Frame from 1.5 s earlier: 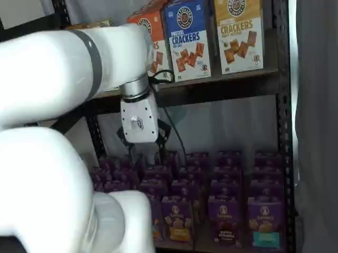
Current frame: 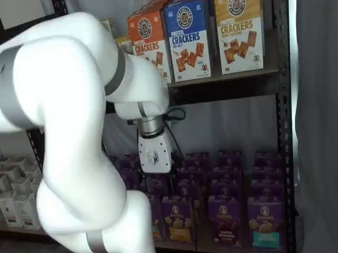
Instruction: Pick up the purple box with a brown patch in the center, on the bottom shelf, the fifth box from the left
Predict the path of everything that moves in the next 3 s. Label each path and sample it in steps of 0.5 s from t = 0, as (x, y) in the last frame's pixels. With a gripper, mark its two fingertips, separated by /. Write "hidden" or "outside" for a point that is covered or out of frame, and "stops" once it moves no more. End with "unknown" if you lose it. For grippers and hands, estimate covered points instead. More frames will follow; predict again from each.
gripper: (151, 187)/(175, 187) (161, 195)/(184, 195) (174, 199)/(196, 199) (184, 202)/(206, 202) (192, 202)/(214, 202) (198, 197)/(218, 198) (203, 194)/(223, 194)

